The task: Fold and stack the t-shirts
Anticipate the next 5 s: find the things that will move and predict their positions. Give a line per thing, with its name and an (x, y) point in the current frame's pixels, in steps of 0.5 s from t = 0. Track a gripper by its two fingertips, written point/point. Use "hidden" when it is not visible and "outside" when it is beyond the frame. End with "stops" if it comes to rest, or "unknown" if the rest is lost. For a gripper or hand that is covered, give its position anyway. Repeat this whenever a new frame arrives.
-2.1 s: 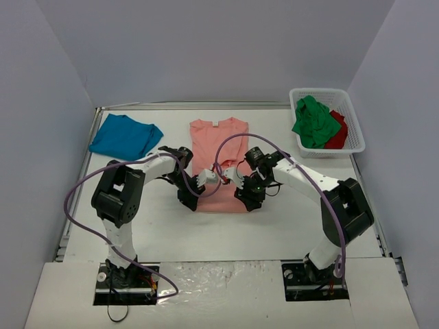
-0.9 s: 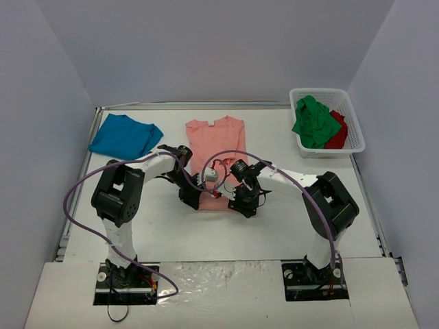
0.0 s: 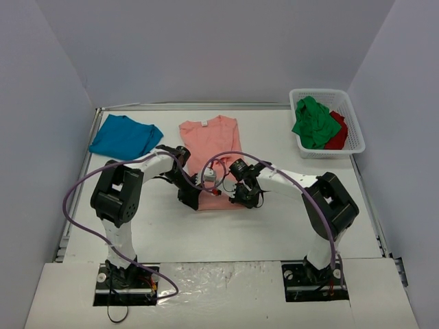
pink t-shirt: (214, 163) (217, 166) (220, 170) (222, 178) (222, 175) (221, 171) (221, 167) stops
robot's left gripper: (198, 209)/(198, 210) (196, 209)/(196, 210) (192, 205)/(192, 206) (189, 209)/(189, 210) (188, 183)/(188, 184) (190, 164)/(191, 165) (193, 150)/(193, 151) (196, 146)/(196, 147) (193, 136)/(196, 142) (169, 130)/(181, 146) (131, 154)/(150, 162)
robot's right gripper: (249, 207)/(249, 206) (253, 206)/(254, 205) (255, 208)/(255, 207) (254, 208)/(254, 206) (250, 181)/(250, 179) (250, 161)/(251, 159) (249, 148)/(249, 146) (249, 145)/(249, 144) (247, 148)/(253, 133) (251, 138)/(266, 119) (207, 186)/(215, 164)

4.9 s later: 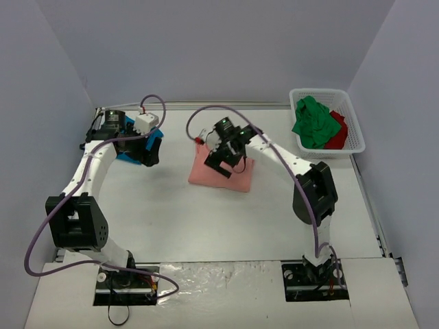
pink t-shirt: (223, 166) (225, 164) (225, 164) (225, 164) (230, 165) (228, 168) (228, 169) (228, 170) (228, 170) (229, 171) (208, 164)
robot's left gripper: (140, 151)/(159, 161) (122, 154)/(142, 159) (123, 156)/(143, 160) (125, 157)/(145, 160) (144, 162)/(159, 158) (176, 170)/(184, 158) (195, 177)/(203, 164) (201, 178)/(210, 165) (210, 173)/(211, 171) (211, 173)/(212, 172) (192, 162)/(193, 161)
robot's right gripper: (224, 174)/(235, 153) (190, 185)/(193, 174) (190, 187)/(193, 175) (194, 183)/(195, 179) (206, 183)/(207, 181) (207, 180)/(207, 178) (205, 180)/(205, 178) (203, 182)/(203, 180) (205, 183)/(205, 181) (239, 203)/(240, 178) (261, 193)/(270, 171)

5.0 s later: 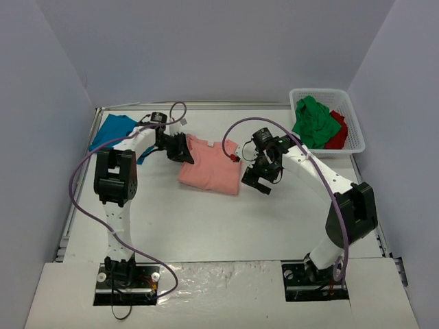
pink t-shirt: (211, 165) (181, 148) (156, 144) (146, 139) (145, 137) (144, 133) (144, 129) (139, 133) (135, 136) (132, 136) (131, 136)
robot's left gripper: (193, 163)/(194, 163) (166, 141)/(168, 141) (140, 132)/(142, 132) (131, 124)/(133, 125) (133, 119)/(135, 120) (134, 117)/(136, 118) (130, 115)/(132, 116) (124, 119)/(126, 119) (116, 124)/(118, 125) (99, 124)/(112, 131) (115, 138)/(116, 138)
robot's right gripper: (262, 192)/(271, 170) (256, 204)/(266, 187) (256, 204)/(266, 187) (257, 204)/(266, 187) (257, 204)/(266, 187) (257, 203)/(267, 187) (257, 203)/(267, 187) (258, 202)/(268, 186) (259, 202)/(270, 186) stops

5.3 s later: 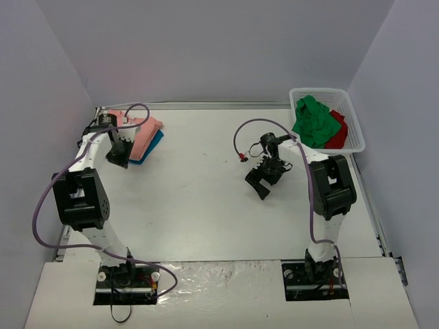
robot's left gripper: (126, 167)/(127, 168) (135, 172)/(136, 172) (137, 167)/(138, 168) (141, 160)/(142, 161) (143, 157)/(144, 157) (146, 147)/(147, 148) (131, 165)/(145, 171) (112, 165)/(136, 167) (113, 163)/(136, 165) (112, 163)/(136, 165) (106, 162)/(131, 164)
robot's right gripper: (262, 200)/(273, 184) (263, 199)/(275, 184) (264, 199)/(276, 184) (266, 199)/(278, 184) (268, 199)/(280, 183) (268, 199)/(280, 182) (267, 197)/(280, 182) (266, 191)/(281, 177) stops

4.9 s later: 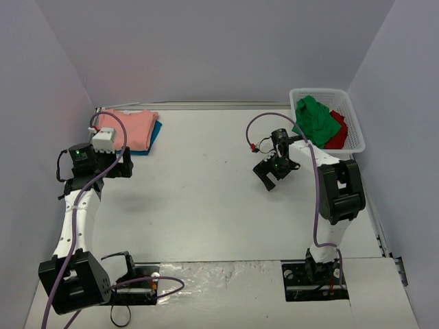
robot's left gripper: (107, 162)/(132, 164) (103, 161)/(129, 162) (102, 161)/(128, 161) (102, 161)/(128, 162) (101, 161)/(126, 162) (98, 160)/(124, 160) stops

